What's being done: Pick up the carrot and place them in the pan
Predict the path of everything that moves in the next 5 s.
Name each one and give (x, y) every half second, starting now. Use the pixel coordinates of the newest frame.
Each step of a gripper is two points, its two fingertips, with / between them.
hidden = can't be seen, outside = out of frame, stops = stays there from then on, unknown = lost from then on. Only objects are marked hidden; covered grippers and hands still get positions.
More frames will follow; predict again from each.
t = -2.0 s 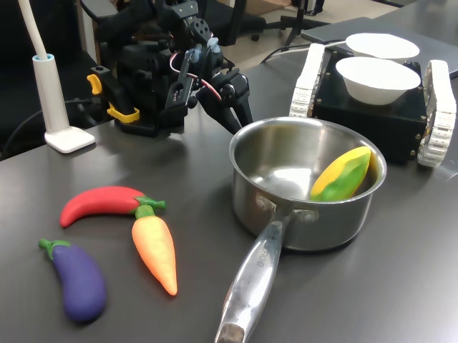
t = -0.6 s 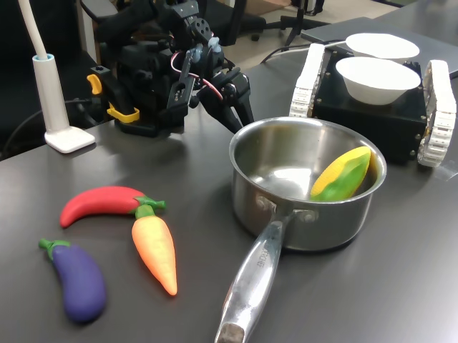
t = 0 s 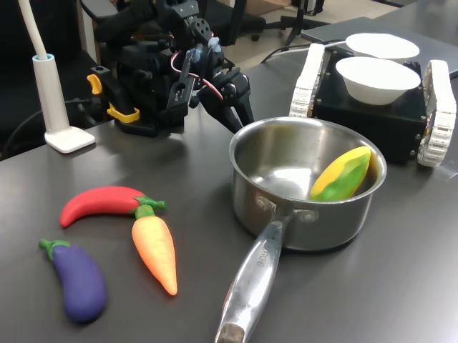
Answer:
black robot gripper: (249, 141)/(254, 139) (245, 140)/(250, 137) (237, 126)/(241, 124) (223, 113)/(226, 111) (203, 106)/(206, 104) (182, 103)/(185, 102) (160, 115)/(171, 113) (139, 145)/(176, 132) (124, 177)/(179, 156) (118, 202)/(180, 178) (120, 215)/(182, 191)

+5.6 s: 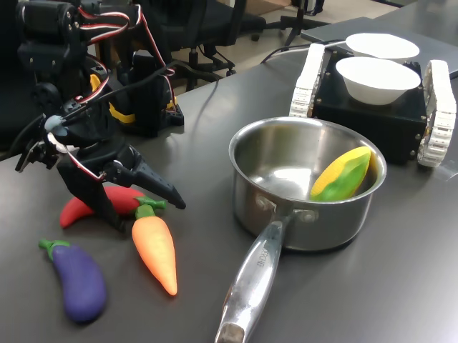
orange toy carrot: (155, 248) (155, 248) (155, 248) (155, 247) (159, 245) (142, 232) (138, 176) (129, 124) (135, 73) (195, 62) (264, 71)
black robot gripper: (123, 232)/(184, 208) (122, 241)/(181, 220) (131, 252)/(184, 236) (137, 264)/(179, 255) (157, 262)/(170, 259) (141, 247)/(153, 244) (131, 191)/(143, 190) (123, 138)/(131, 138) (130, 87)/(137, 86) (190, 77)/(197, 76) (259, 86)/(266, 84)

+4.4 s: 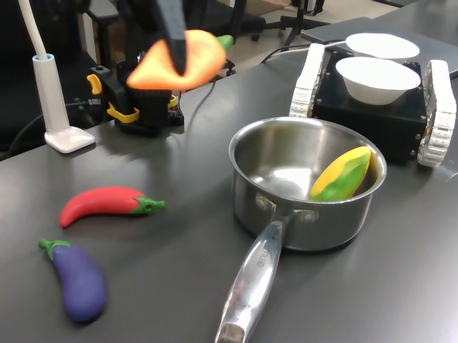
orange toy carrot: (180, 61) (258, 66) (289, 89) (292, 114) (283, 161) (279, 190) stops
black robot gripper: (175, 76)/(181, 75) (253, 81)/(260, 80) (283, 104)/(292, 102) (286, 127)/(297, 126) (290, 114)/(324, 83) (293, 106)/(341, 57) outside outside outside outside (243, 109)/(247, 106)

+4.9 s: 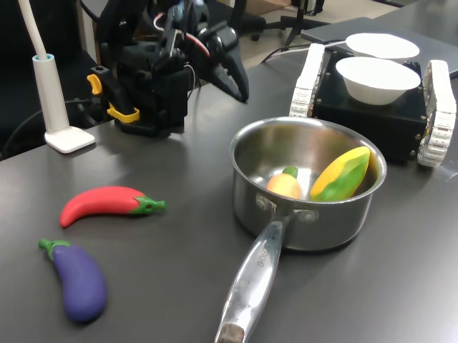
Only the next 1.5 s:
black robot gripper: (243, 102)/(247, 99) (242, 138)/(246, 135) (241, 145)/(246, 142) (241, 145)/(246, 142)

